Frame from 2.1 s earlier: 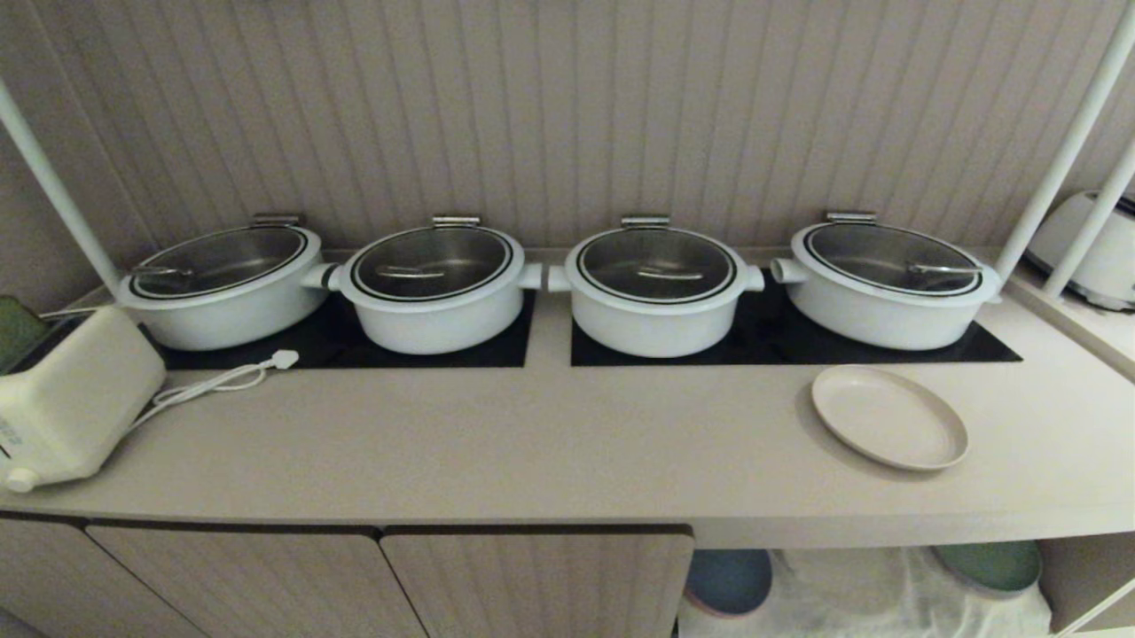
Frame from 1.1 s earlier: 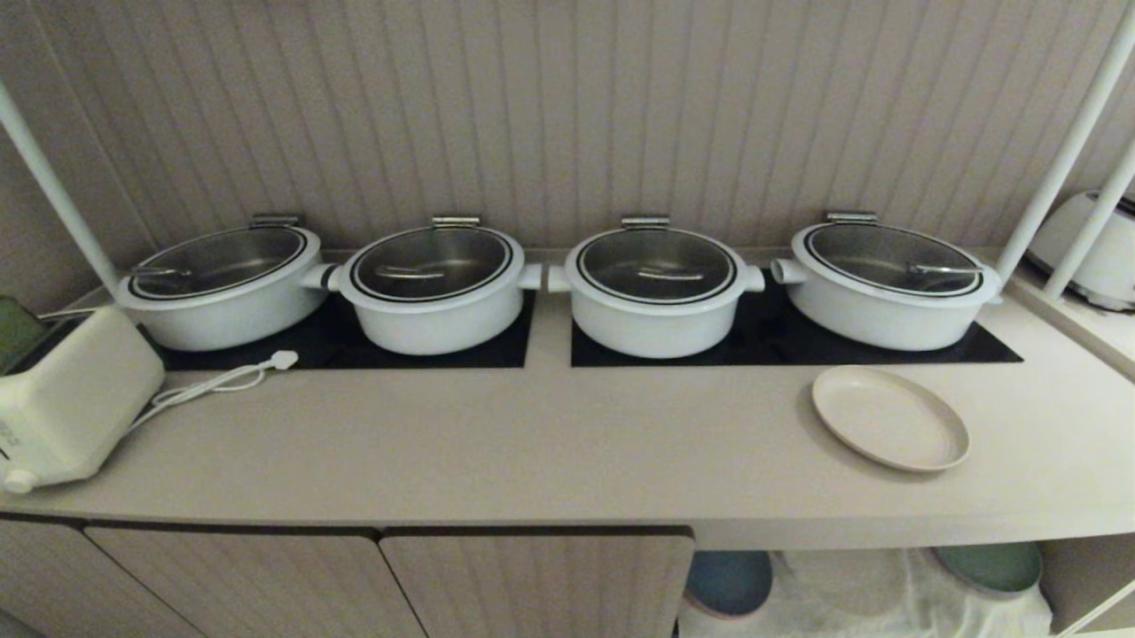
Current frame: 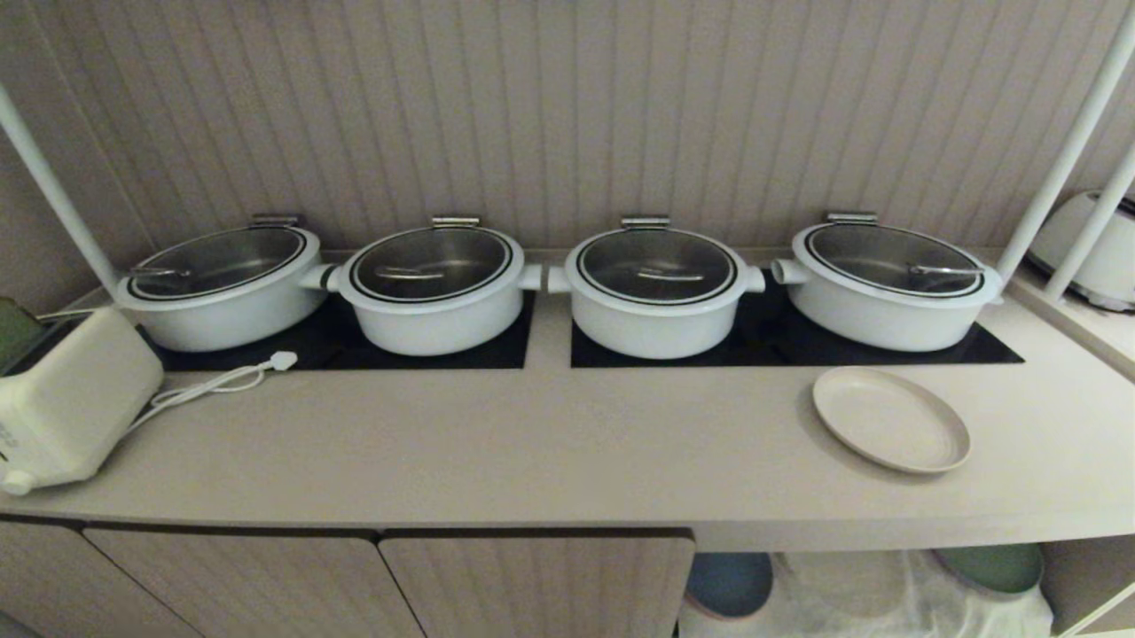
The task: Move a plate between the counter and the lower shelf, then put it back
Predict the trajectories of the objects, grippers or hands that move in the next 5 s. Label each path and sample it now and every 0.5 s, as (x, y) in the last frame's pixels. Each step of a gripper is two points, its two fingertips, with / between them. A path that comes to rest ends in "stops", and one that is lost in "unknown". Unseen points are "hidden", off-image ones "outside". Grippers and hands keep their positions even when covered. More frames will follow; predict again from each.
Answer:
beige plate: (892, 420) (889, 420) (844, 418) (775, 418) (706, 418) (665, 420) (645, 422) stops

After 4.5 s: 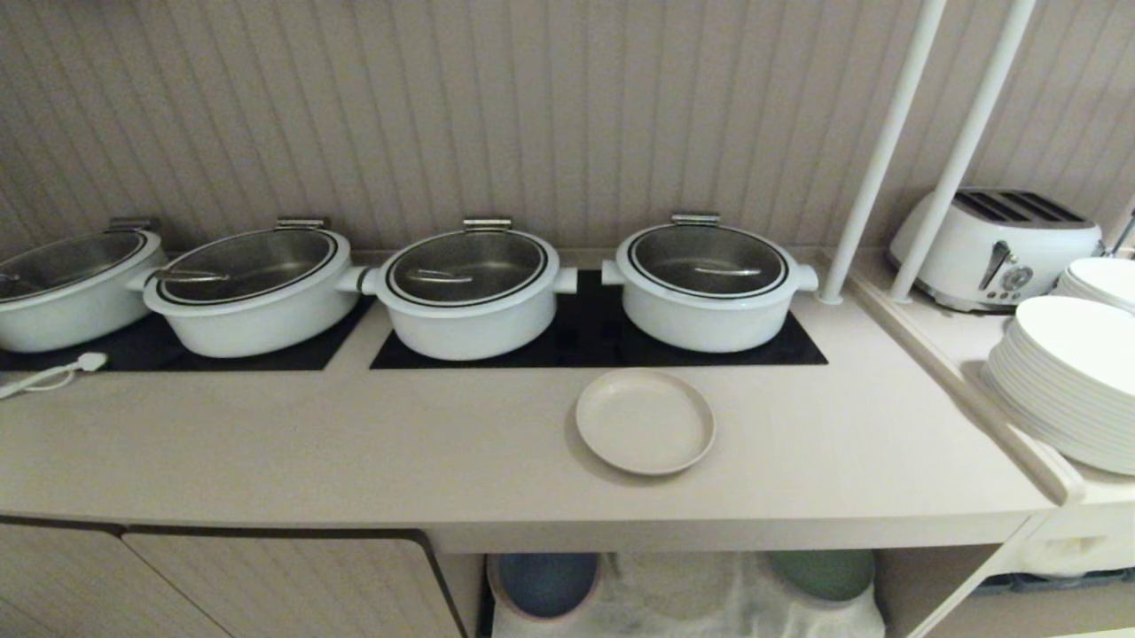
robot's right gripper: outside outside outside (909, 373)/(912, 372) (825, 430)/(827, 429) (752, 408)/(754, 407) (716, 399)/(719, 399) (717, 404)/(719, 404) (709, 410)/(731, 408) (693, 418)/(743, 412) (680, 432)/(740, 426)

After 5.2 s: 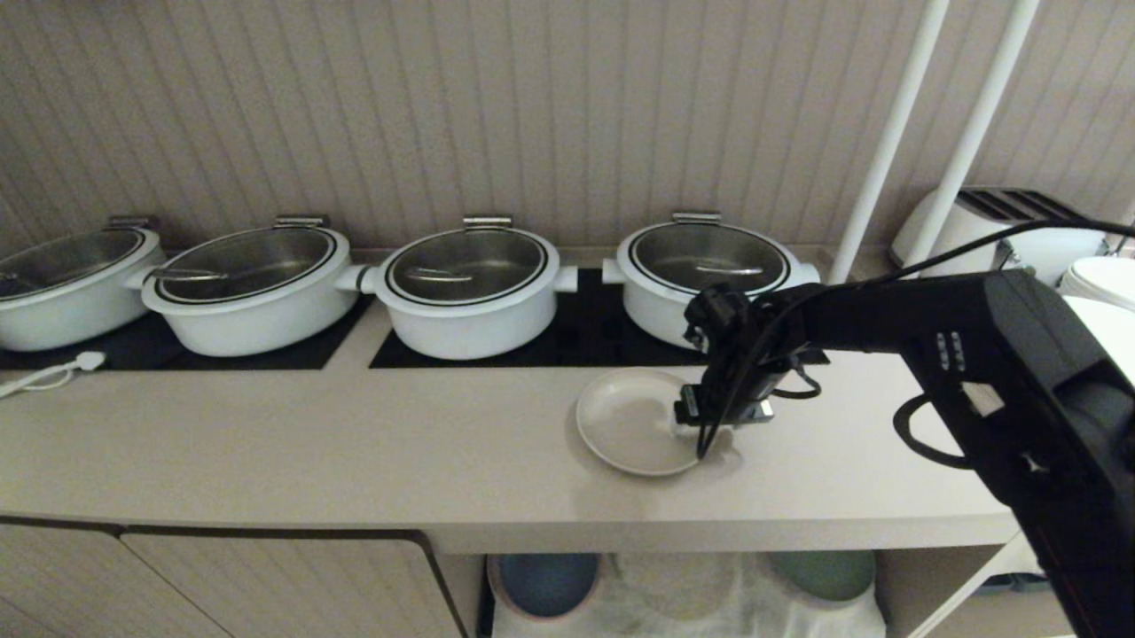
beige plate: (645, 422) (645, 422) (642, 422) (637, 425) (640, 426) (642, 426) (647, 422) (652, 415) (666, 410) (686, 407) (718, 424)
robot's right gripper: (674, 432)/(736, 427) (669, 436)/(733, 431) (679, 431)/(717, 428) (698, 428)/(704, 427) (704, 429)/(710, 429) (709, 426)/(713, 427) (714, 418)/(718, 419) (722, 415)/(726, 416) (730, 416)/(734, 418) (763, 415)/(768, 417) (801, 430)/(806, 432)

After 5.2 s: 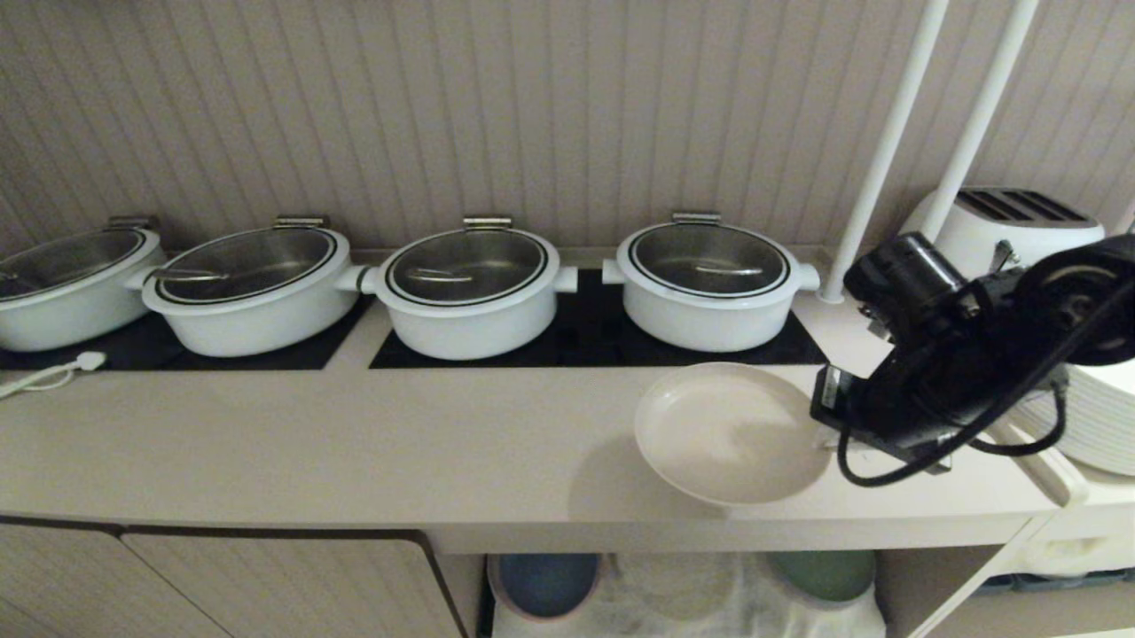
beige plate: (732, 434) (786, 507) (828, 574) (859, 624) (881, 636) (893, 636) (896, 636) (894, 636) (892, 636) (887, 636) (882, 636)
robot's right gripper: (824, 447)/(829, 450) (887, 517)/(894, 520) (943, 592)/(950, 595) outside outside outside outside outside outside outside outside

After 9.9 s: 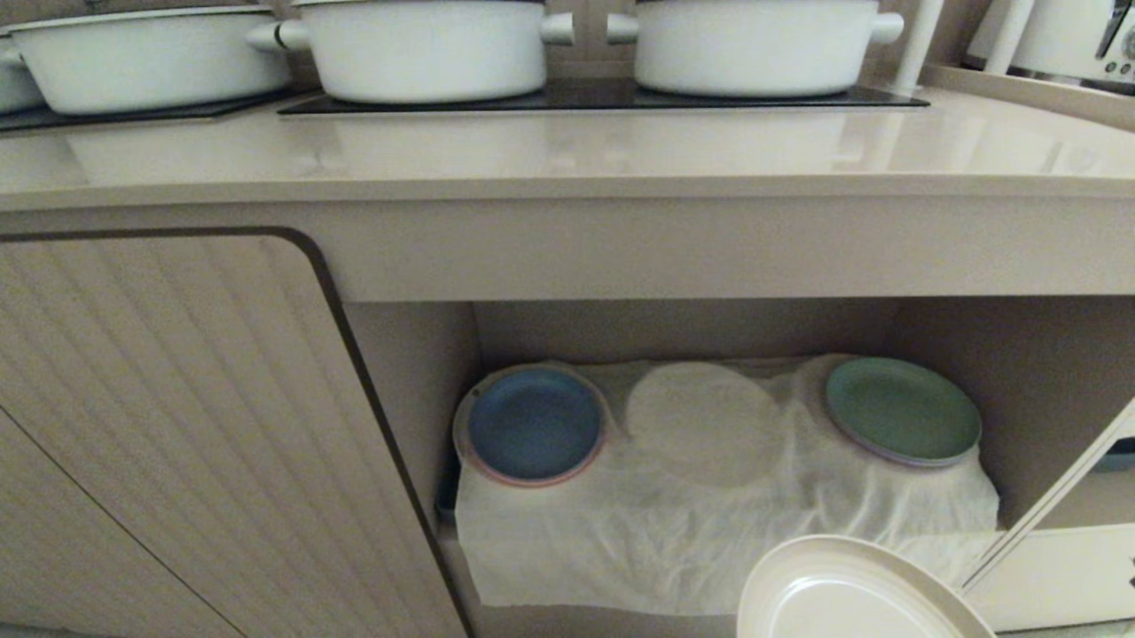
beige plate: (873, 636) (874, 636) (874, 636) (857, 630) (840, 622) (812, 597) (781, 518) (757, 463) (741, 437) (729, 420) (722, 412)
robot's right gripper: outside outside outside outside outside outside (865, 543)/(870, 546) (838, 495)/(842, 498) (815, 473)/(819, 476) (794, 450)/(798, 453) (782, 439)/(785, 442)

